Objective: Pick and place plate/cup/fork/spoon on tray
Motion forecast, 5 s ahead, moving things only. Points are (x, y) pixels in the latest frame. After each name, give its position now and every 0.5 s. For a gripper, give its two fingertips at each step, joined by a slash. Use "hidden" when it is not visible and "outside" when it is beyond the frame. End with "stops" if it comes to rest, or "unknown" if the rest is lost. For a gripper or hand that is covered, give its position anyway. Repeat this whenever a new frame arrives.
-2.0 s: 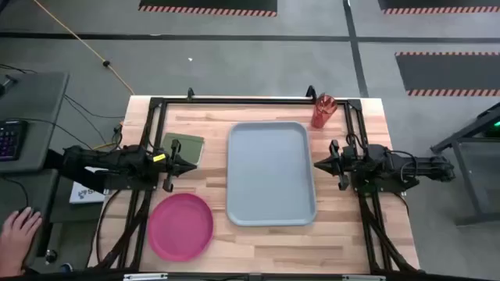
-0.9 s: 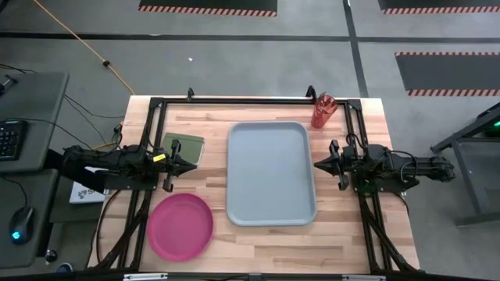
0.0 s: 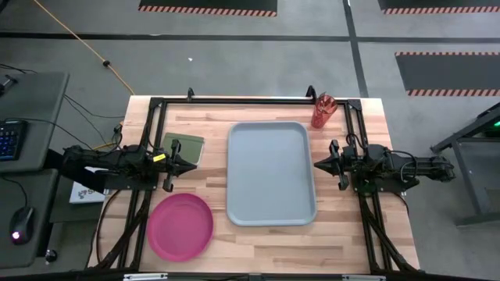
robot's left gripper: (197, 167)/(197, 167) (197, 167)/(197, 167) (197, 167)/(197, 167) (197, 167)/(197, 167) (197, 167)/(197, 167) (197, 167)/(197, 167) (197, 163)/(197, 163) (199, 150)/(199, 154) (211, 161)/(211, 174) (201, 192)/(198, 204) (198, 195)/(195, 206)

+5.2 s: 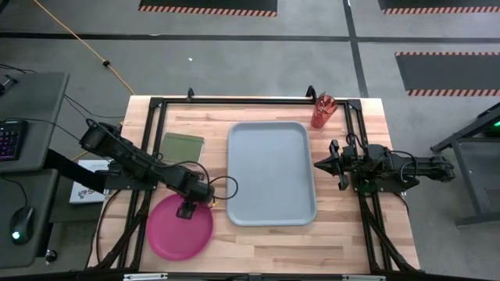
pink plate: (180, 226) (184, 230) (192, 227) (222, 212) (258, 194) (272, 183) stops
robot's left gripper: (197, 196)/(193, 206) (196, 197)/(196, 197) (201, 191)/(201, 192) (241, 170)/(241, 170) (264, 157)/(264, 157) (265, 151)/(265, 151) (261, 148)/(262, 152) (267, 132)/(269, 139) (249, 136)/(250, 143) (228, 137)/(229, 144) (230, 141)/(230, 148)
robot's right gripper: (315, 165)/(315, 165) (315, 165)/(315, 165) (315, 165)/(315, 165) (315, 165)/(315, 165) (315, 165)/(315, 165) (315, 165)/(315, 165) (315, 165)/(315, 165) (315, 165)/(315, 165) (314, 166)/(314, 166) (314, 166)/(314, 166) (331, 133)/(331, 133)

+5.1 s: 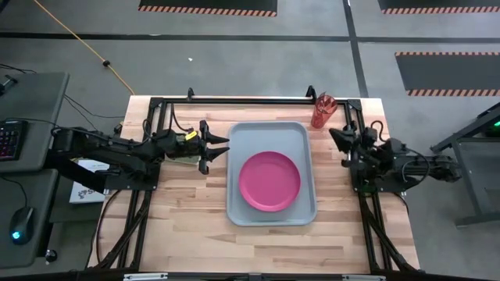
red translucent cup: (323, 111) (323, 111) (323, 111) (323, 111) (323, 111) (323, 111) (318, 112) (315, 113) (309, 109) stops
fork with orange handle: (324, 108) (324, 108) (324, 108) hidden hidden hidden (316, 111) (316, 111) (311, 108) stops
spoon with orange handle: (324, 110) (324, 110) (324, 110) hidden hidden hidden (316, 112) (316, 112) (311, 108) stops
robot's right gripper: (329, 129)/(329, 129) (318, 115)/(318, 115) (319, 116)/(325, 111) (319, 115)/(326, 110) (320, 112)/(324, 110) (322, 111)/(325, 109) (324, 109)/(324, 109) (322, 109)/(323, 109) (322, 103)/(322, 103) (322, 101)/(322, 101) (325, 96)/(325, 96)

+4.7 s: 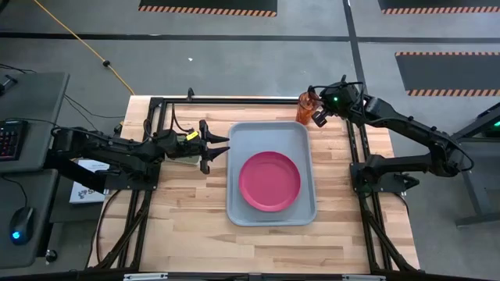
fork with orange handle: (310, 107) (313, 103) (319, 99) (316, 117) (293, 137) (278, 133) (270, 133) stops
spoon with orange handle: (310, 108) (314, 103) (320, 100) (316, 118) (293, 138) (278, 133) (270, 133) stops
robot's right gripper: (323, 100)/(323, 100) (327, 94)/(327, 94) (337, 87)/(337, 87) (333, 109)/(333, 109) (304, 128)/(304, 128) (295, 132)/(295, 132) (286, 130)/(286, 130) (285, 131)/(286, 131) (287, 131)/(290, 131) (289, 131)/(290, 131) (288, 141)/(288, 141)

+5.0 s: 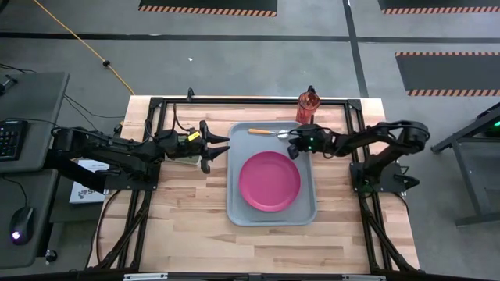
red translucent cup: (308, 108) (308, 108) (308, 108) (308, 108) (308, 108) (308, 108) (308, 108) (308, 108) (308, 108) (309, 106) (318, 102)
robot's right gripper: (288, 141)/(288, 141) (284, 137)/(284, 137) (283, 142)/(283, 142) (287, 136)/(287, 136) (282, 130)/(282, 130) (299, 108)/(302, 106) (302, 105)/(312, 100) (301, 101)/(309, 97) (305, 98)/(308, 97) (309, 95)/(310, 95) (309, 93)/(309, 93)

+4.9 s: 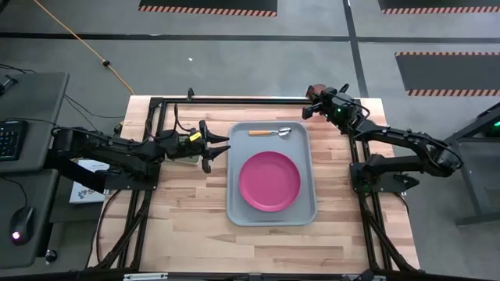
red translucent cup: (316, 101) (326, 108) (330, 114) stops
robot's left gripper: (230, 139)/(231, 146) (230, 140)/(231, 146) (230, 140)/(231, 146) (230, 139)/(231, 146) (243, 148)/(244, 157) (259, 150)/(260, 164) (260, 159)/(259, 167) (258, 158)/(258, 158) (246, 149)/(246, 149) (249, 135)/(249, 135) (259, 137)/(259, 137)
robot's right gripper: (309, 93)/(309, 92) (308, 93)/(308, 93) (303, 97)/(303, 97) (285, 124)/(285, 124) (273, 146)/(273, 146) (268, 154)/(268, 154) (267, 158)/(267, 158) (267, 157)/(267, 157) (271, 153)/(271, 143) (284, 149)/(285, 138) (285, 150)/(286, 139)

